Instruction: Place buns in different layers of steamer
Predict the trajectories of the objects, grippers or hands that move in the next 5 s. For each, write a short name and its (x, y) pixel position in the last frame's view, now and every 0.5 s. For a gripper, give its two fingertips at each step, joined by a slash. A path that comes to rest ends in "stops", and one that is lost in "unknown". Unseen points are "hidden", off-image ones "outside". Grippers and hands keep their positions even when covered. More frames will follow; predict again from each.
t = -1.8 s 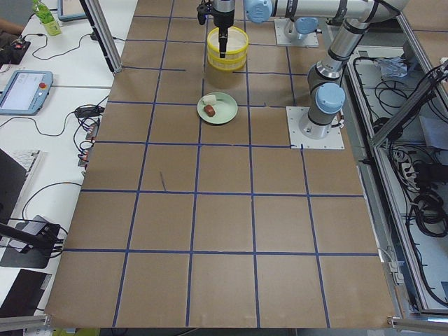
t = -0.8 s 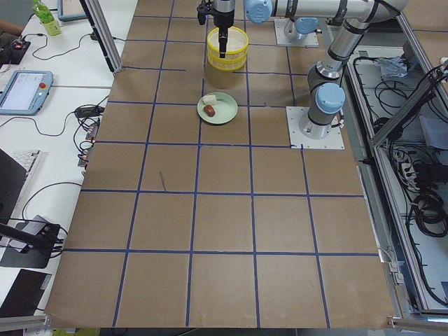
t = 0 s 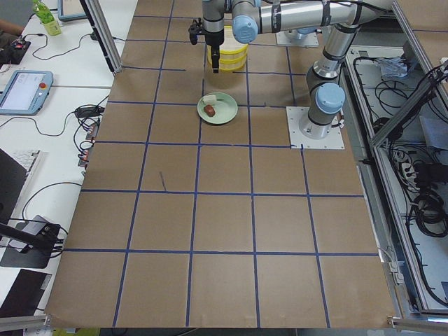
white bun: (209, 100) (209, 100) (209, 100) (209, 100) (210, 100) (209, 97) (207, 92) (207, 88) (207, 83) (207, 74) (210, 57)
yellow steamer layer with white liner: (227, 43) (227, 43) (227, 43) (227, 43) (227, 43) (227, 42) (227, 41) (223, 35) (219, 29) (217, 21) (216, 10)
robot's left gripper: (215, 75)/(215, 61) (211, 91)/(210, 77) (214, 103)/(213, 90) (211, 104)/(210, 92) (211, 103)/(210, 92) (211, 98)/(211, 96) (209, 93)/(209, 92) (210, 90)/(210, 89) (209, 85)/(209, 85) (209, 74)/(209, 74) (211, 53)/(211, 53)
robot's right gripper: outside outside outside (220, 13)/(221, 3) (222, 31)/(222, 21) (224, 34)/(224, 26) (224, 33)/(224, 30) (224, 32)/(224, 31) (222, 25)/(222, 24) (218, 4)/(218, 3) outside

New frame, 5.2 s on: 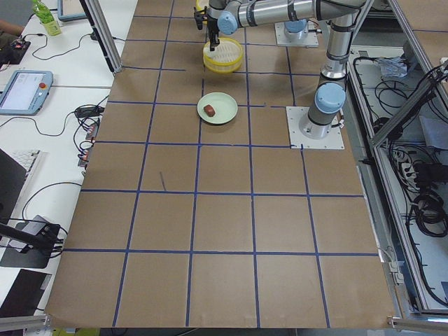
white bun: (211, 51) (215, 51) (220, 51) (220, 51) hidden hidden hidden hidden hidden hidden hidden
brown bun: (209, 111) (209, 111) (209, 111) (209, 111) (209, 111) (209, 111) (209, 111) (209, 110) (209, 109) (208, 105) (208, 98)
yellow steamer layer with white liner: (216, 6) (216, 9) (217, 11) (216, 4) (218, 16) (219, 30) (222, 40) stops
robot's left gripper: (212, 50)/(212, 49) (214, 49)/(214, 48) (218, 47)/(216, 44) (207, 51)/(208, 39) (198, 66)/(202, 54) (204, 98)/(207, 85) (203, 112)/(205, 99) (203, 114)/(205, 102) (206, 110)/(206, 107) (204, 106)/(204, 105) (206, 97)/(206, 96)
robot's right gripper: outside outside outside outside (218, 0)/outside (215, 16)/(215, 15) (220, 29)/(220, 28) stops

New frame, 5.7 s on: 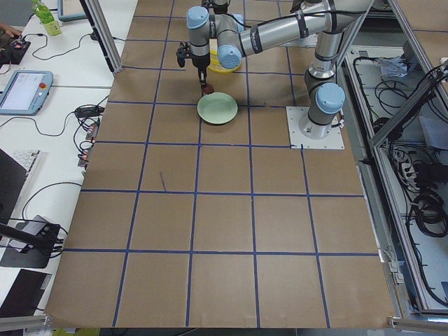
brown bun: (208, 89) (209, 78) (209, 65) (210, 50) (214, 38) (215, 36) (223, 43) stops
robot's left gripper: (204, 88)/(204, 88) (203, 77)/(203, 77) (206, 67)/(206, 66) (207, 49)/(207, 48) (210, 36)/(210, 36) (213, 36)/(213, 35) (221, 37)/(221, 35) (212, 46)/(212, 35) (199, 64)/(202, 51) (215, 64)/(214, 49) (218, 63)/(217, 47)
robot's right gripper: (221, 33)/(221, 32) (221, 33)/(221, 32) (219, 26)/(217, 18) (218, 2)/outside outside stops

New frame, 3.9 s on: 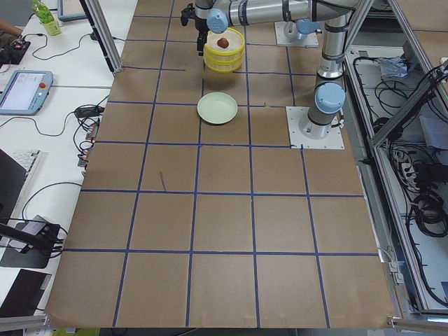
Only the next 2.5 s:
robot's left gripper: (199, 61)/(203, 49) (212, 65)/(212, 50) (218, 63)/(216, 48) (218, 63)/(217, 47) (218, 61)/(219, 46) (219, 58)/(220, 43)

